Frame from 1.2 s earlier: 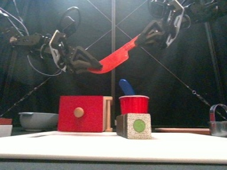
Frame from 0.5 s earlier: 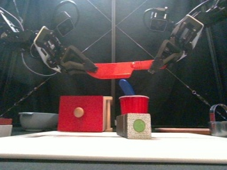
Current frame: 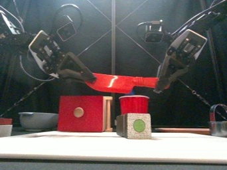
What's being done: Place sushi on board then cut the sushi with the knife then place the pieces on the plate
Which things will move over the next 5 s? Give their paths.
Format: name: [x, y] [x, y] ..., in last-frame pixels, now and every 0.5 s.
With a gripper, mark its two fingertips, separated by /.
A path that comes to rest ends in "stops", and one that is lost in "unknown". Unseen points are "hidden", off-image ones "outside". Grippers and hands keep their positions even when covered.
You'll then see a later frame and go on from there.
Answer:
red plastic knife: [123, 83] [123, 89] [126, 95] [132, 102] [134, 104] [134, 105] [132, 110] [131, 122] [133, 108] [137, 102] [137, 103]
left gripper: [95, 80]/[94, 78] [95, 89]/[94, 87] [98, 96]/[97, 93] [105, 104]/[104, 102] [107, 106]/[106, 104] [106, 107]/[105, 105] [104, 113]/[103, 110] [101, 124]/[100, 121] [104, 111]/[103, 109] [107, 105]/[106, 103] [107, 107]/[106, 104]
right gripper: [156, 91]/[156, 87] [157, 95]/[156, 91] [160, 100]/[159, 96] [170, 107]/[168, 103] [171, 108]/[169, 104] [171, 109]/[169, 106] [171, 116]/[169, 112] [172, 128]/[170, 124] [174, 113]/[172, 109] [179, 107]/[176, 103] [179, 109]/[177, 105]

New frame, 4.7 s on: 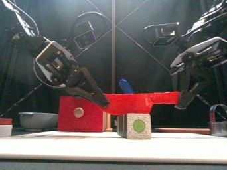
red plastic knife: [137, 102] [137, 105] [138, 110] [140, 108] [146, 97] [147, 99] [147, 100] [147, 100] [148, 106] [149, 120] [158, 108]
wooden toy sushi roll: [134, 126] [134, 126] [136, 126] [137, 126] [137, 126] [137, 126] [137, 126] [137, 126] [138, 126] [140, 126] [140, 126]
left gripper: [107, 105]/[106, 103] [107, 108]/[106, 106] [107, 113]/[106, 110] [107, 110]/[106, 107] [112, 98]/[111, 95] [113, 99]/[111, 97] [113, 100]/[111, 98] [113, 100]/[111, 98] [113, 109]/[112, 106] [111, 123]/[110, 120] [114, 95]/[112, 88]
right gripper: [179, 108]/[177, 104] [180, 110]/[177, 106] [182, 117]/[180, 113] [185, 117]/[183, 112] [194, 105]/[190, 101] [195, 109]/[192, 104] [196, 111]/[193, 106] [196, 111]/[193, 106] [197, 115]/[194, 110] [203, 129]/[199, 125] [206, 111]/[203, 107]

